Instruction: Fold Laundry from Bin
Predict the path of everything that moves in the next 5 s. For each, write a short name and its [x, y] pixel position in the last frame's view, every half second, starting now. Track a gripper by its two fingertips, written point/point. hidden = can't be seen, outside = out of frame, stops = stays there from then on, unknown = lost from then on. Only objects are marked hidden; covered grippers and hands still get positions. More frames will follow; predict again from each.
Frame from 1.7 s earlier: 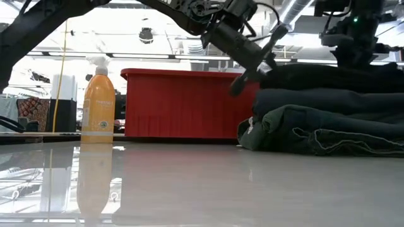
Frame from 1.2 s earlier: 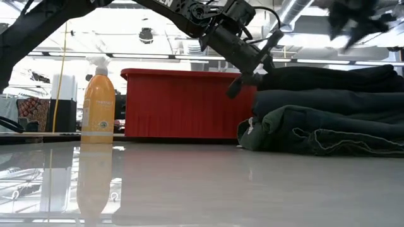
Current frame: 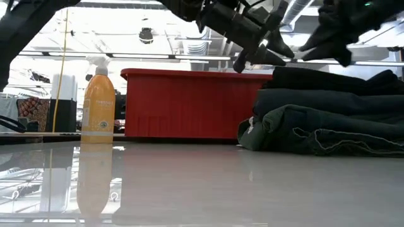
left gripper: [294, 57]/[286, 64] [292, 84]/[287, 90] [288, 39]/[282, 48] [294, 12]/[287, 24] outside outside outside [114, 0]/[112, 1] [113, 14]/[113, 18] [161, 51]/[160, 53] [224, 72]/[218, 87]
right gripper: [299, 50]/[302, 59] [325, 88]/[330, 93] [317, 47]/[318, 57] [309, 83]/[312, 86] [314, 16]/[318, 20] outside [287, 0]/[290, 2] [292, 15]/[293, 18] [307, 27]/[307, 31] [343, 55]/[346, 57] [354, 75]/[370, 80]

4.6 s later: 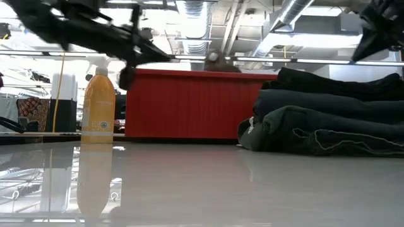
folded black garment: [342, 85] [342, 85] [305, 84] [243, 81] [235, 80] [228, 78] [229, 80] [234, 82] [227, 76] [232, 49] [232, 1]
stack of folded jeans: [335, 122] [335, 122] [302, 122] [249, 122] [239, 122] [231, 121] [231, 123] [235, 123] [227, 120] [237, 97] [237, 35]
left gripper: [171, 58]/[170, 61] [237, 76]/[230, 94] [230, 72]/[221, 96] [197, 61]/[188, 81] [176, 74]/[166, 97] [158, 91]/[148, 115] [161, 115]/[149, 139] [173, 119]/[160, 138] [182, 123]/[172, 138] [191, 105]/[180, 124] [199, 49]/[192, 67]
right gripper: [350, 61]/[353, 62] [355, 78]/[374, 84] [319, 91]/[341, 96] [270, 95]/[288, 100] [274, 83]/[291, 90] [282, 79]/[298, 90] [300, 103]/[317, 126] [295, 112]/[310, 134] [278, 116]/[290, 135] [278, 85]/[292, 112] [272, 35]/[284, 57]

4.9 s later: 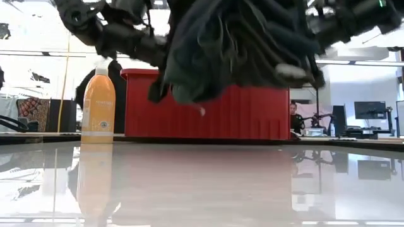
folded black garment: [232, 1] hidden hidden [202, 54] hidden hidden hidden hidden hidden hidden hidden
stack of folded jeans: [240, 43] [227, 5] [216, 18] [203, 68] hidden hidden hidden hidden hidden hidden hidden
left gripper: [199, 60]/[191, 79] [199, 5]/[193, 19] [194, 15]/[189, 27] [184, 74]/[179, 81] [174, 93]/[167, 98] [172, 94]/[164, 98] [169, 85]/[159, 87] [180, 67]/[171, 69] [201, 35]/[196, 40] [198, 16]/[196, 23] [167, 28]/[166, 33]
right gripper: [276, 44]/[288, 69] [256, 0]/[264, 11] [237, 16]/[243, 27] [222, 74]/[228, 82] [230, 93]/[237, 98] [241, 93]/[250, 96] [236, 85]/[246, 87] [233, 62]/[240, 65] [243, 28]/[245, 34] [260, 11]/[259, 21] [272, 15]/[271, 25]

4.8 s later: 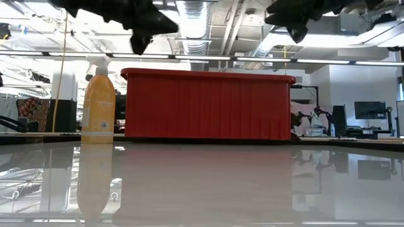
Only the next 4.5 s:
left gripper: [179, 26]/[177, 31] [149, 31]/[148, 35] [125, 35]/[124, 39] [115, 39]/[114, 43] [110, 43]/[109, 48] [107, 37]/[107, 41] [108, 48]/[108, 52] [109, 59]/[108, 63] stops
right gripper: [266, 9]/[264, 21] [282, 22]/[282, 30] [298, 33]/[299, 37] [312, 44]/[313, 47] [317, 56]/[318, 59] [313, 59]/[314, 63] stops

